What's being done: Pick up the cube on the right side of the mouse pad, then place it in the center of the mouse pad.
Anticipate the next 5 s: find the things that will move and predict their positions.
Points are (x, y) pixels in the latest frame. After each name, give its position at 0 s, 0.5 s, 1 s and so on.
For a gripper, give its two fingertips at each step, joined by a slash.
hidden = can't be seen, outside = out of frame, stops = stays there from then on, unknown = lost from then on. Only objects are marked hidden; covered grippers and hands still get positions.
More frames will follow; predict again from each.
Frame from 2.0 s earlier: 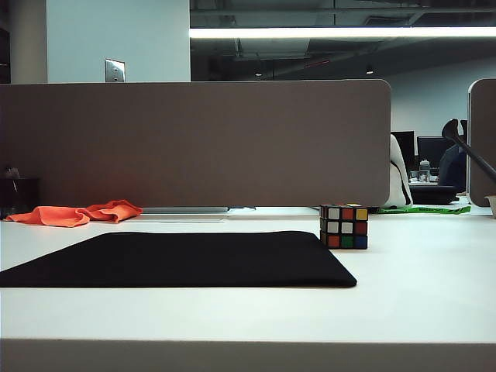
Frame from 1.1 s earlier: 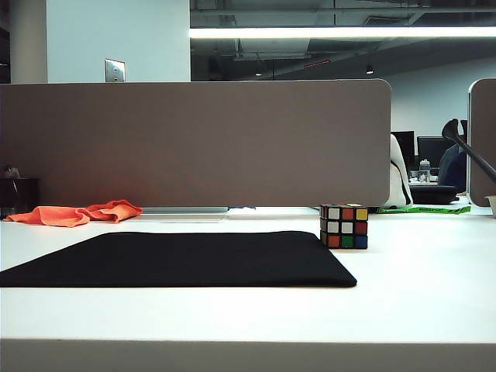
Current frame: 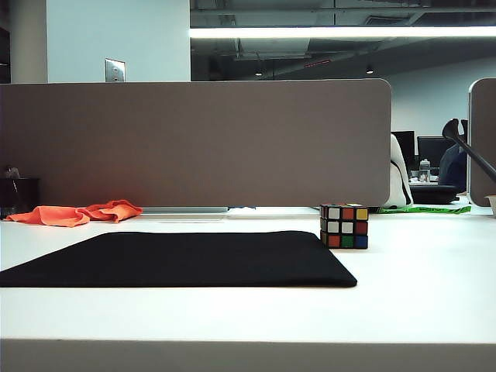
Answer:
robot's right gripper: outside outside (367, 103)/(368, 103) (346, 148)/(347, 148) (324, 146)/(343, 149) (320, 180)/(357, 184) (316, 205)/(362, 208) (316, 211)/(367, 213) (316, 226)/(366, 227) (325, 235)/(363, 236) (323, 228)/(360, 229)

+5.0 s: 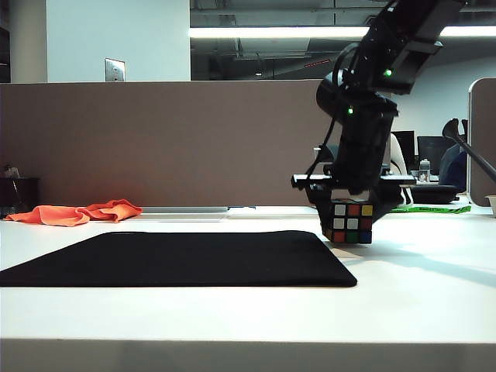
Rubik's cube: (349, 222) (329, 191) (269, 191) (204, 184) (203, 209) (202, 223) (204, 222) (201, 229) stops
robot's right gripper: (323, 229)/(361, 230) (306, 197)/(341, 198) (239, 196)/(276, 200) (169, 184)/(210, 190) (174, 211)/(216, 214) (175, 233)/(216, 234) (176, 226)/(217, 227) (169, 219)/(216, 221) (193, 152)/(236, 159) (296, 130)/(296, 130) (372, 71)/(373, 71)

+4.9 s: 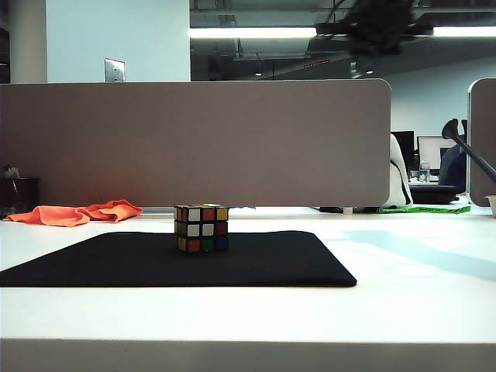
robot's right gripper: (351, 73)/(352, 73) (454, 65)/(454, 65) outside outside outside outside outside outside outside outside outside

